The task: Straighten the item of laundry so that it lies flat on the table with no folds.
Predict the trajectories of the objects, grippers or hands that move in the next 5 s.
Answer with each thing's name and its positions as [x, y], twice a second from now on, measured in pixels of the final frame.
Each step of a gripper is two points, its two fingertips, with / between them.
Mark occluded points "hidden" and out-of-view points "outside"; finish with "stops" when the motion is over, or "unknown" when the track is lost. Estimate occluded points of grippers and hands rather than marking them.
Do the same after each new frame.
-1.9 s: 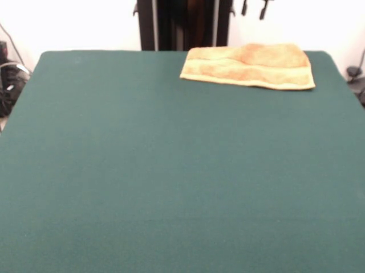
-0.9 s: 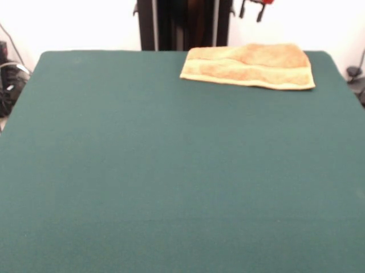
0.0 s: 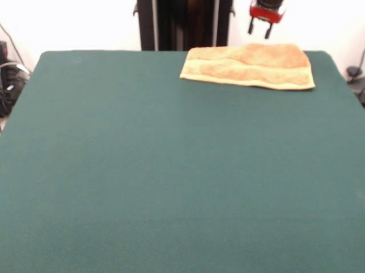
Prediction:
gripper: [269, 38]/[257, 34] [271, 41]/[259, 37] [273, 54]/[262, 49] [280, 69]/[268, 64] [284, 79]/[272, 74] [292, 62]/[279, 57] [298, 31]/[285, 26] [303, 22]/[289, 17] [312, 37]/[297, 32] [316, 61]/[300, 57] [313, 63]/[296, 60]

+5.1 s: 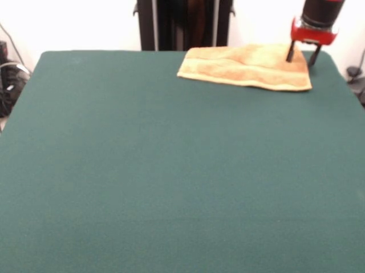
gripper: [311, 64]/[295, 61] [314, 69]/[296, 65] [320, 81]/[302, 79] [318, 86]/[300, 83] [318, 87]/[301, 83] [316, 86]/[304, 83] [314, 86]/[304, 83] [313, 85]/[304, 84] [314, 86]/[301, 83] [307, 85]/[307, 85] [308, 84]/[308, 84]

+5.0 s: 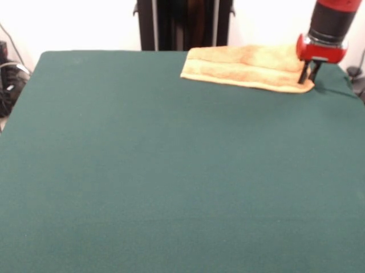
orange towel: [250, 66] [250, 66] [253, 64] [255, 63] [254, 65] [255, 65] [260, 67] [268, 69] [276, 71] [284, 74] [288, 78]
gripper: [308, 84]/[308, 84] [309, 83]/[309, 83] [314, 73]/[314, 73] [317, 70]/[317, 70] [314, 74]/[314, 74] [316, 74]/[316, 74] [324, 76]/[324, 76] [337, 75]/[337, 75] [346, 76]/[346, 76] [361, 75]/[361, 75] [364, 79]/[357, 79]

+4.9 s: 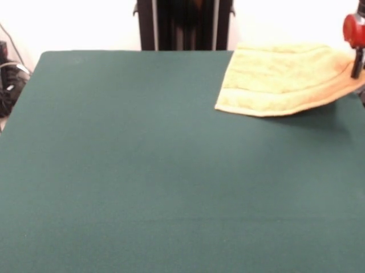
orange towel: [287, 77] [290, 83] stops
gripper: [364, 78]/[358, 79] outside/[348, 85] [349, 78]/[328, 78] [275, 64]/[258, 62] [270, 72]/[255, 72] [256, 70]/[239, 67] [233, 58]/[215, 52] [239, 65]/[221, 60] [235, 79]/[218, 76] [233, 85]/[217, 83] [236, 86]/[224, 85]

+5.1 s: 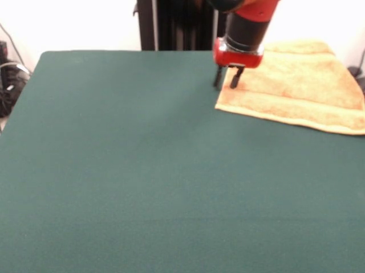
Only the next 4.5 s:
orange towel: [291, 85] [291, 85] [290, 85] [282, 87] [259, 93] [243, 98] [239, 100] stops
gripper: [237, 86]/[222, 84] [232, 86]/[232, 86] [232, 86]/[232, 86] [226, 88]/[226, 88] [198, 79]/[198, 79] [180, 76]/[180, 76] [179, 87]/[179, 87] [187, 94]/[167, 94] [188, 86]/[168, 86] [230, 48]/[211, 50]

